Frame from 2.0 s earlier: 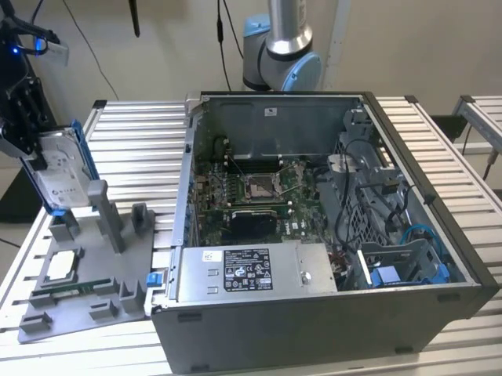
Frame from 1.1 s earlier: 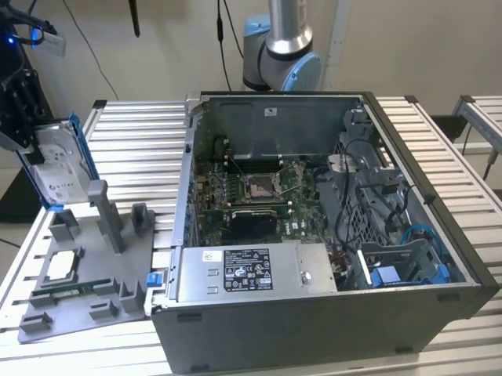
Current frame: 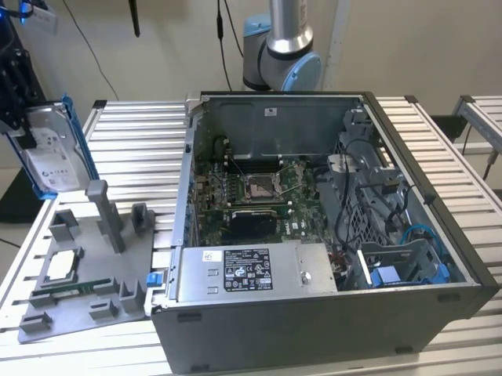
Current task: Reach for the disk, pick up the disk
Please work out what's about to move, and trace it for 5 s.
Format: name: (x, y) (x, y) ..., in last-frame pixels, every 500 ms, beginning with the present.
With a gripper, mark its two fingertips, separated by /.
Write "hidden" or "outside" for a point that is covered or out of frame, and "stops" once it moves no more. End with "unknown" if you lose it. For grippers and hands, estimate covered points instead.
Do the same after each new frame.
hard drive in blue caddy: (51, 147) (48, 141) (45, 134) (42, 127) (38, 120) (35, 112) (31, 103) (27, 93) (23, 84) (19, 75) (14, 63)
black robot gripper: (28, 147)/(33, 139) (25, 140)/(30, 131) (21, 132)/(26, 124) (18, 126)/(22, 117) (14, 118)/(19, 110) (9, 110)/(14, 101) (6, 100)/(10, 92) (4, 91)/(7, 82) (2, 81)/(3, 73) (0, 74)/(0, 65) outside

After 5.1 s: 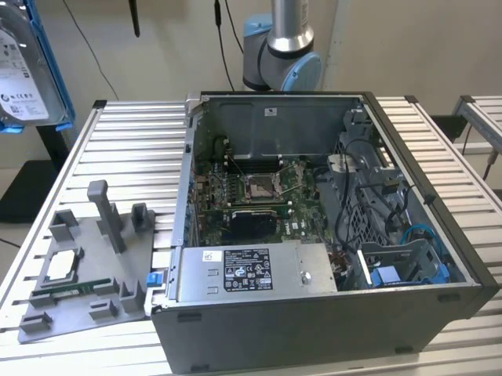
hard drive in blue caddy: (13, 61) (10, 53) (9, 50) (9, 50) (12, 50) (17, 50) (23, 50) (29, 50) (34, 51) (40, 52) (46, 52)
black robot gripper: outside outside outside outside outside outside (0, 44)/(1, 37) (3, 44)/(5, 37) (7, 44)/(11, 37) (11, 44)/(17, 37) (18, 44)/(24, 37)

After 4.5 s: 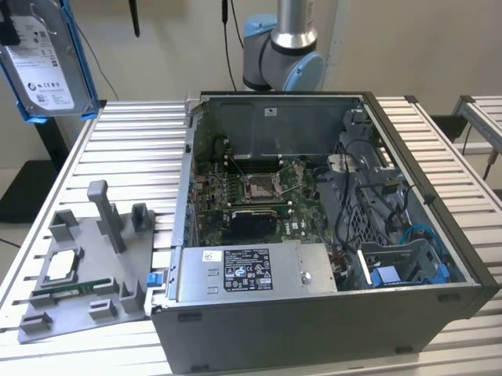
hard drive in blue caddy: (40, 52) (46, 52) (52, 52) (58, 52) (64, 52) (69, 52) (75, 52) (83, 52) (91, 52) (99, 52) (107, 52)
black robot gripper: (11, 44)/(17, 37) (18, 44)/(24, 37) (25, 44)/(31, 37) (33, 44)/(38, 37) (39, 44)/(45, 37) (46, 44)/(52, 37) (53, 45)/(58, 38) (62, 45)/(66, 38) (71, 45)/(75, 38) (80, 45)/(84, 38) (89, 45)/(93, 38)

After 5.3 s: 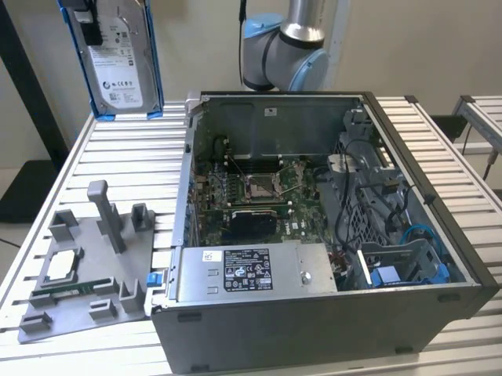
hard drive in blue caddy: (112, 52) (120, 52) (129, 51) (136, 51) (141, 51) (142, 51) (143, 51) (143, 51) (154, 51) (168, 51) (181, 50)
black robot gripper: (94, 45)/(98, 38) (103, 45)/(107, 38) (113, 45)/(116, 38) (120, 45)/(124, 38) (126, 45)/(129, 38) (127, 45)/(130, 38) (128, 45)/(131, 38) (128, 45)/(132, 38) (139, 44)/(142, 37) (153, 44)/(155, 37) (166, 44)/(168, 37)

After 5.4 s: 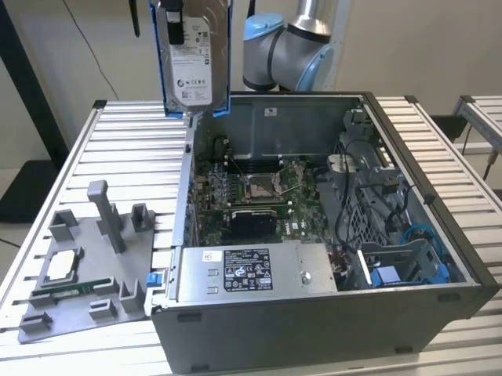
hard drive in blue caddy: (192, 50) (205, 50) (213, 50) (221, 50) (230, 50) (236, 50) (241, 50) (246, 49) (252, 49) (257, 49) (264, 49)
black robot gripper: (177, 44)/(178, 37) (190, 44)/(191, 37) (198, 44)/(199, 37) (206, 44)/(206, 37) (214, 44)/(215, 37) (220, 44)/(221, 37) (226, 44)/(226, 37) (231, 44)/(232, 37) (237, 44)/(237, 37) (242, 44)/(242, 37) (250, 44)/(250, 37)

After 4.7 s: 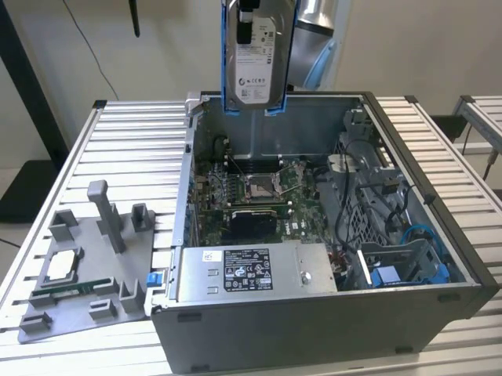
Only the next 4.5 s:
hard drive in blue caddy: (258, 49) (267, 49) (278, 49) (287, 49) (293, 49) (301, 49) (309, 49) (317, 49) (324, 49) (332, 49)
black robot gripper: (244, 44)/(244, 37) (253, 44)/(253, 37) (264, 44)/(264, 37) (274, 44)/(273, 37) (279, 44)/(278, 37) (288, 44)/(287, 37) (297, 44)/(295, 37) (305, 44)/(303, 37) (313, 44)/(311, 37) (322, 44)/(319, 37)

